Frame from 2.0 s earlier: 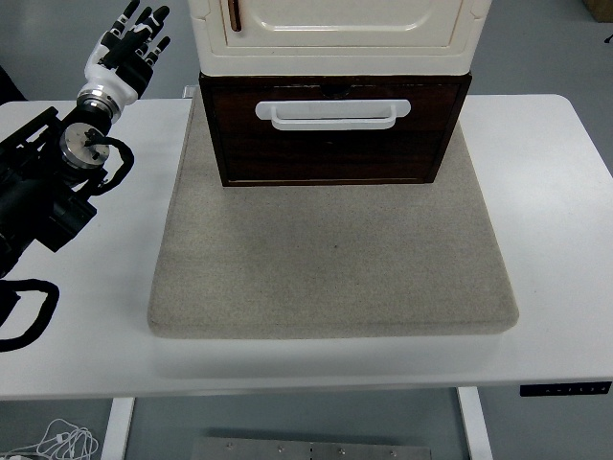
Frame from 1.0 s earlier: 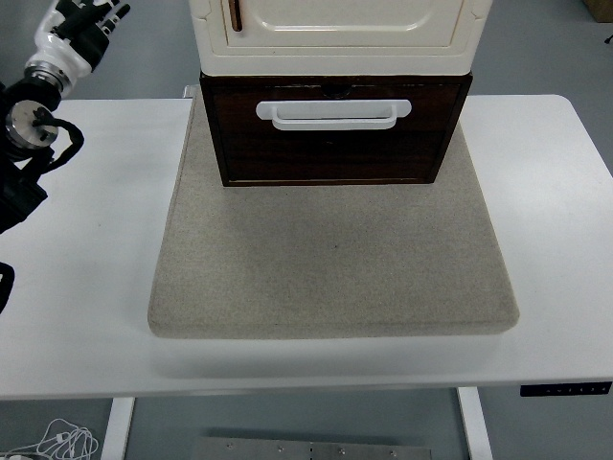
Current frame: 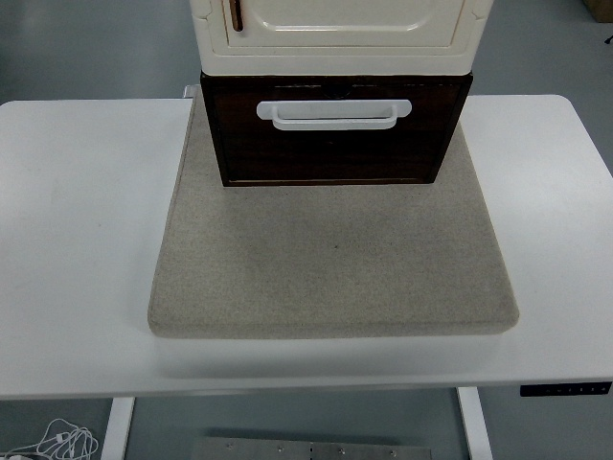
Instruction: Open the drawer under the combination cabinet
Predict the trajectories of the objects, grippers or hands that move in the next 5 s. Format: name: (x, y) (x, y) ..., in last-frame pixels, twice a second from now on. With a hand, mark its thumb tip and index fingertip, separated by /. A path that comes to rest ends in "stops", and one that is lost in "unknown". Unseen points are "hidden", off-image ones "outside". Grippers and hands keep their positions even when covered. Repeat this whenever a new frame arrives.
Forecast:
black and white robot hand: outside outside (419, 33)/(448, 0) (351, 137)/(409, 79) (343, 189)/(398, 123) (348, 178)/(393, 108) (337, 171)/(376, 102) (327, 171)/(361, 105) (323, 175)/(354, 111) (323, 182)/(355, 120) (322, 188)/(357, 127)

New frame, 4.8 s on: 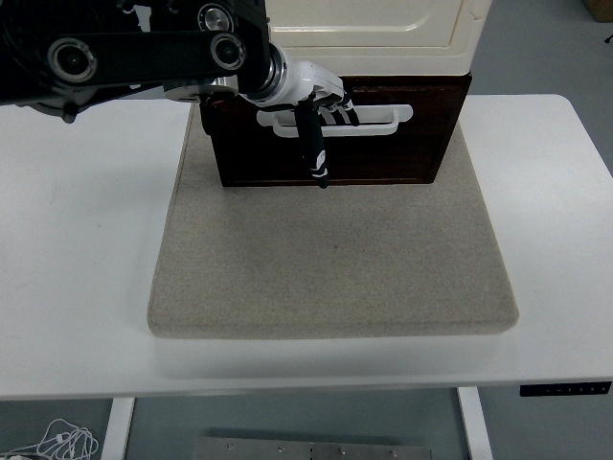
dark wooden drawer with white handle: (336, 114) (337, 118) (338, 123) (339, 127) (340, 131) (340, 133) stops
black and white robot hand: (323, 186)/(356, 125) (322, 193)/(359, 132) (323, 202)/(367, 143) (325, 211)/(375, 155) (326, 219)/(380, 164) (322, 222)/(379, 169) (322, 225)/(381, 172) (334, 216)/(396, 162) (360, 189)/(426, 129) outside outside

